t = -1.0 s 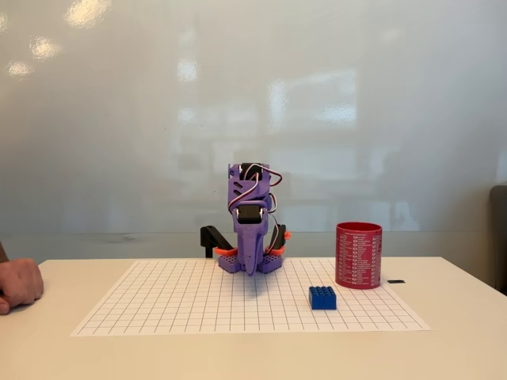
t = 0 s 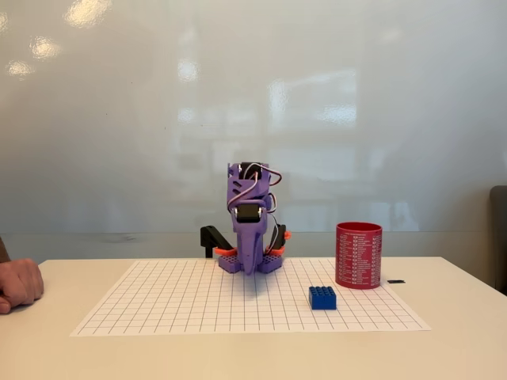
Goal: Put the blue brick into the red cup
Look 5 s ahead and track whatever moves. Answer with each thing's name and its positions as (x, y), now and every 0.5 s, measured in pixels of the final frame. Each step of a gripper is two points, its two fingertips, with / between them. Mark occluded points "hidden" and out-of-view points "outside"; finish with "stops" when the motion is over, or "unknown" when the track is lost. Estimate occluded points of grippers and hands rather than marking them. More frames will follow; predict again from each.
blue brick: (322, 298) (322, 298) (322, 298) (322, 298) (322, 298) (322, 298) (322, 298) (323, 298) (324, 300) (320, 300) (327, 261)
gripper: (250, 276)/(250, 276) (266, 210)/(266, 210) (307, 196)/(307, 196) (320, 253)/(320, 253) (330, 272)/(330, 272) (319, 275)/(335, 282) (318, 280)/(379, 318) (317, 288)/(376, 320) (314, 291)/(375, 316) (312, 302)/(326, 308) (312, 265)/(327, 267)

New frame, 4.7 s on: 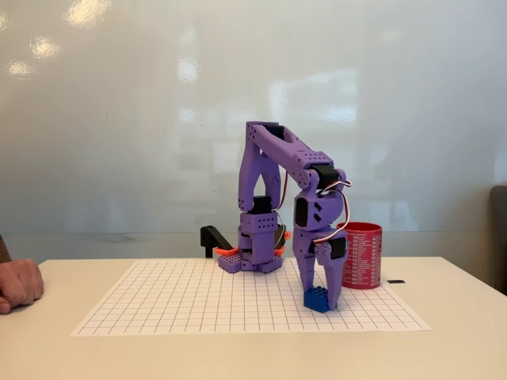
blue brick: (317, 299) (335, 228) (351, 175) (355, 194) (357, 207) (356, 209) hidden hidden hidden hidden hidden
gripper: (312, 302)/(326, 308) (303, 217)/(318, 215) (359, 183)/(376, 176) (358, 203)/(374, 200) (347, 215)/(365, 213) (345, 211)/(401, 209) (346, 212)/(398, 210) (349, 215)/(349, 215) (328, 239)/(328, 239) (254, 215)/(254, 215) (250, 188)/(250, 188)

